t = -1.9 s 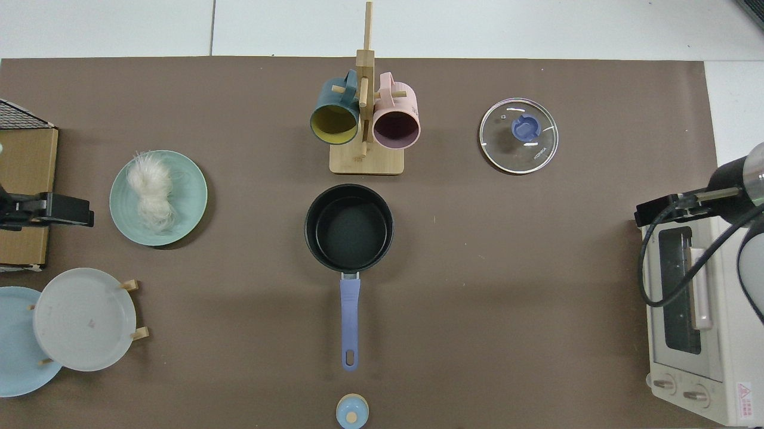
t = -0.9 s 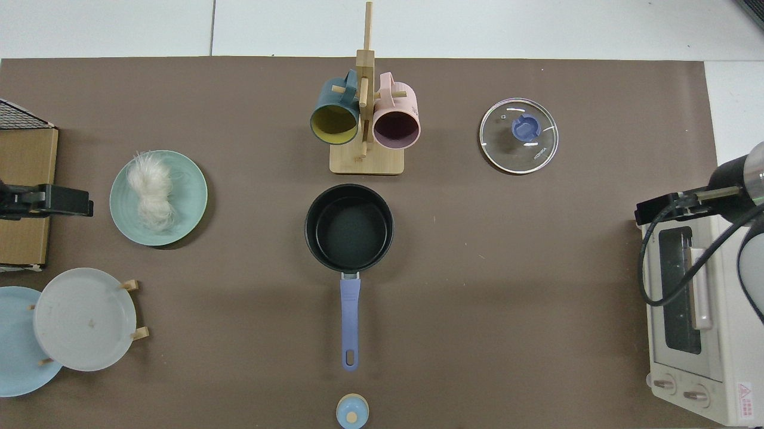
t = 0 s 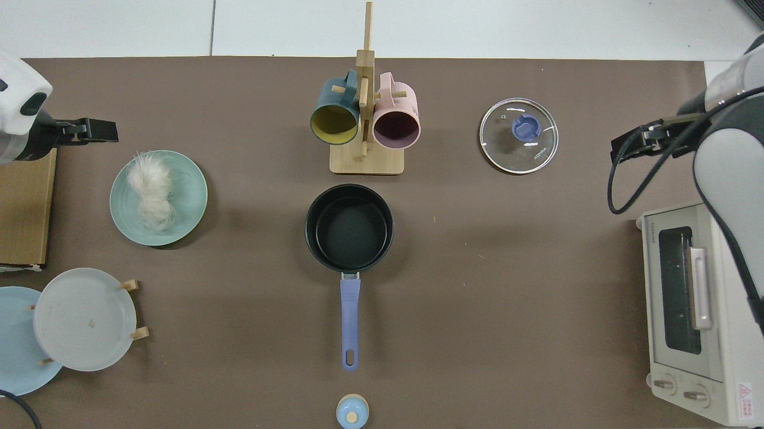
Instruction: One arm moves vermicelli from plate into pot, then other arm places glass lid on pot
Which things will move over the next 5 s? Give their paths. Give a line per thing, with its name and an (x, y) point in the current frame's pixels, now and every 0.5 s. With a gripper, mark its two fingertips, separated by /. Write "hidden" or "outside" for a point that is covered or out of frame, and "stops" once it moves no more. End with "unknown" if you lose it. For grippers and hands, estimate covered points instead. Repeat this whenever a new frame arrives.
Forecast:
white vermicelli bundle: (152, 192) (152, 192) (152, 192) (152, 192) (152, 193) (168, 196) (250, 210) (328, 222) (351, 229) (353, 226) (352, 222)
glass lid with blue knob: (518, 136) (518, 136) (518, 136) (518, 136) (518, 136) (518, 136) (518, 136) (518, 136) (521, 134) (545, 133) (576, 145)
robot's left gripper: (114, 136)/(59, 141) (119, 144)/(71, 158) (160, 162)/(117, 173) (165, 169)/(122, 178) (162, 175)/(142, 179) (160, 163)/(141, 168) (252, 178)/(231, 185) (335, 191)/(316, 198) (354, 203)/(336, 210) (357, 201)/(332, 211) (307, 167)/(258, 181)
robot's right gripper: (676, 156)/(620, 162) (604, 125)/(555, 129) (565, 125)/(522, 129) (549, 126)/(509, 130) (544, 127)/(505, 130) (546, 124)/(506, 128) (546, 122)/(508, 126) (539, 123)/(511, 126) (545, 119)/(517, 122) (571, 115)/(539, 118) (615, 124)/(578, 129)

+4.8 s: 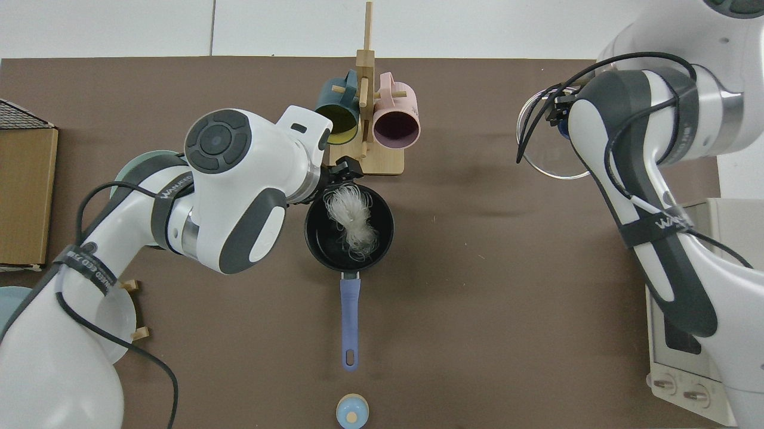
glass lid with blue knob: (563, 132) (593, 163) (567, 191) (463, 219) (385, 228) (369, 228) hidden hidden hidden hidden hidden
robot's left gripper: (348, 178)/(305, 196) (210, 164)/(154, 173) (80, 183)/(9, 189) (82, 190)/(12, 195) (85, 189)/(16, 195) stops
robot's right gripper: (594, 118)/(559, 122) (641, 148)/(600, 153) (586, 175)/(544, 181) (498, 206)/(457, 210) (426, 221)/(388, 222) (391, 222)/(356, 222) (376, 217)/(342, 217) (364, 219)/(331, 219) stops

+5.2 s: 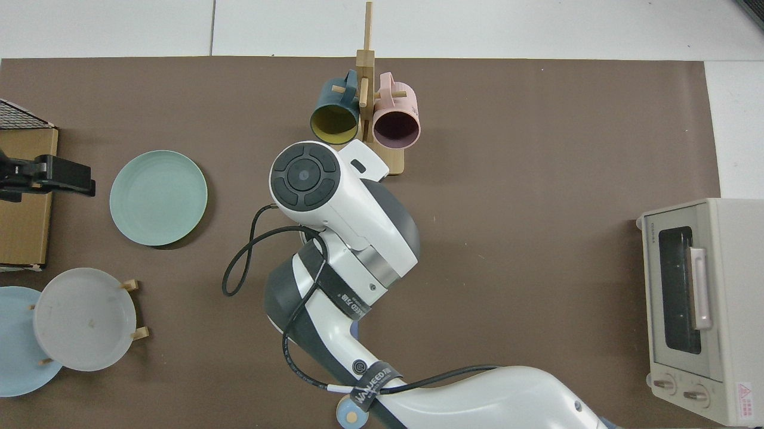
robot's right gripper: (362, 214)/(330, 214) (360, 213)/(328, 214) (362, 213)/(329, 214) (362, 213)/(330, 214) (365, 217)/(333, 218) (366, 217)/(333, 219) (378, 215)/(328, 216) (462, 186)/(403, 186) (576, 164)/(514, 164) (662, 161)/(599, 162) (720, 171)/(657, 171)

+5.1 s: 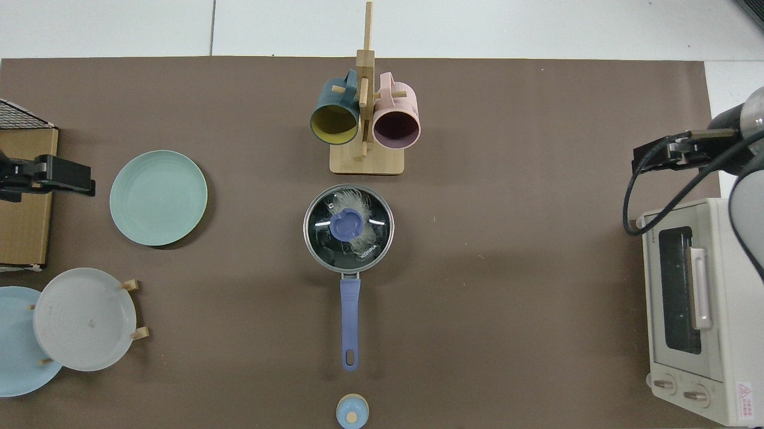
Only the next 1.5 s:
robot's right gripper: (723, 174)/(659, 173) (740, 207)/(672, 210) (739, 240)/(671, 244) (724, 235)/(657, 240)

